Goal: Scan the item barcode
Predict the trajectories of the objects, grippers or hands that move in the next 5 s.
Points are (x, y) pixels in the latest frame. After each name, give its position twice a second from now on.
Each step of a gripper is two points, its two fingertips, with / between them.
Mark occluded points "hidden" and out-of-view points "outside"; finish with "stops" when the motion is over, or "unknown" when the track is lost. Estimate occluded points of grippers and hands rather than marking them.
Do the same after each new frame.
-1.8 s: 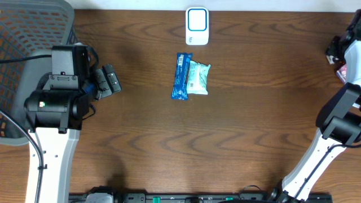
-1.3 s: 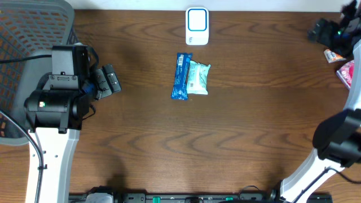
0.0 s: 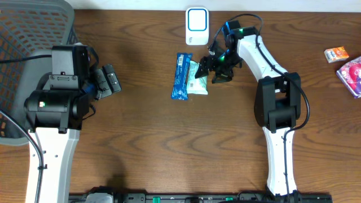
mint green packet: (198, 78) (199, 78) (201, 77) (202, 77) (202, 77) (202, 77) (233, 58) (266, 65) (285, 70) stops
robot's right gripper: (196, 77)/(211, 81) (200, 75)/(204, 76) (210, 74)/(210, 74) (209, 63)/(229, 63) (200, 74)/(216, 76) (203, 73)/(203, 73) (234, 56)/(234, 56) (269, 52)/(269, 52) (254, 65)/(273, 64) (296, 70)/(316, 83) (284, 67)/(297, 78)

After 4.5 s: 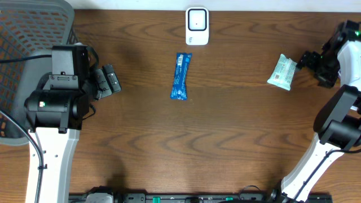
mint green packet: (283, 72) (283, 72) (283, 72) (282, 72) (281, 72) (281, 72) (276, 68) (267, 63) (246, 70) (241, 76) (241, 76)
robot's right gripper: (296, 70)/(316, 83) (284, 67)/(297, 78) (288, 74)/(288, 74) (279, 50)/(279, 50) (291, 56)/(312, 65) (278, 65)/(295, 75) (284, 67)/(284, 68) (276, 53)/(276, 53) (244, 73)/(249, 71) (212, 71)/(231, 65) (217, 65)/(237, 59)

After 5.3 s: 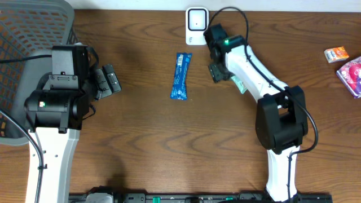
mint green packet: (241, 76) (241, 76) (248, 77) (237, 72) (216, 67) (217, 74) (223, 78) (223, 78) (226, 80) (228, 81) (228, 81)
robot's right gripper: (222, 76)/(241, 68) (224, 80)/(242, 71) (238, 79)/(249, 75) (232, 75)/(234, 75) (202, 65)/(203, 66) (229, 77)/(234, 83) (239, 66)/(245, 69) (224, 74)/(227, 74) (225, 77)/(237, 79) (225, 78)/(247, 81) (228, 75)/(251, 80)

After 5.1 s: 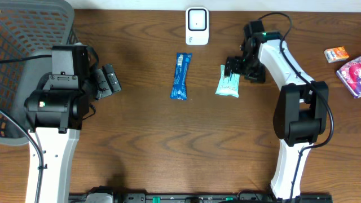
mint green packet: (228, 81) (233, 80) (215, 68) (205, 57) (198, 39) (199, 23) (203, 13) (204, 15) (288, 27) (322, 50) (330, 68)
robot's right gripper: (226, 76)/(250, 81) (232, 80)/(234, 80) (211, 68)/(211, 69) (203, 61)/(203, 62) (190, 34)/(191, 35) (206, 21)/(207, 21) (206, 7)/(207, 7) (202, 15)/(204, 15) (294, 15)/(295, 15) (344, 44)/(346, 44) (329, 48)/(351, 62)

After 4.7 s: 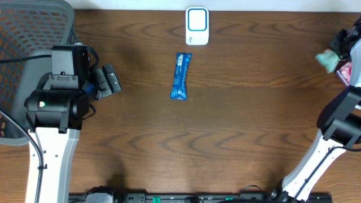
mint green packet: (329, 60) (330, 70) stops
blue Oreo pack: (180, 76) (180, 76) (180, 76) (180, 76) (181, 75) (202, 75) (243, 77) (243, 78) (241, 78) (234, 77) (227, 78)
robot's right gripper: (338, 46)/(348, 53) (325, 36)/(347, 51) (232, 34)/(253, 42) (182, 64)/(197, 68) (182, 77)/(183, 77) (210, 73)/(210, 73) (237, 72)/(237, 72) (223, 79)/(242, 74) (239, 77)/(255, 74) (248, 79)/(248, 79) (206, 70)/(206, 70)

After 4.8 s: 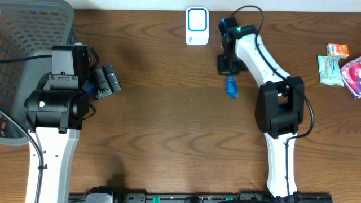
blue Oreo pack: (231, 76) (224, 79) (217, 83) (216, 84) (218, 84) (219, 85) (219, 85) (220, 87) (221, 89) stops
robot's right gripper: (226, 73)/(226, 73) (203, 74)/(203, 74) (229, 82)/(234, 85) (215, 70)/(225, 71) (213, 83)/(218, 84) (216, 85)/(233, 86) (218, 93)/(220, 93) (218, 99)/(218, 99) (220, 64)/(224, 64) (217, 71)/(224, 71) (214, 74)/(237, 74)

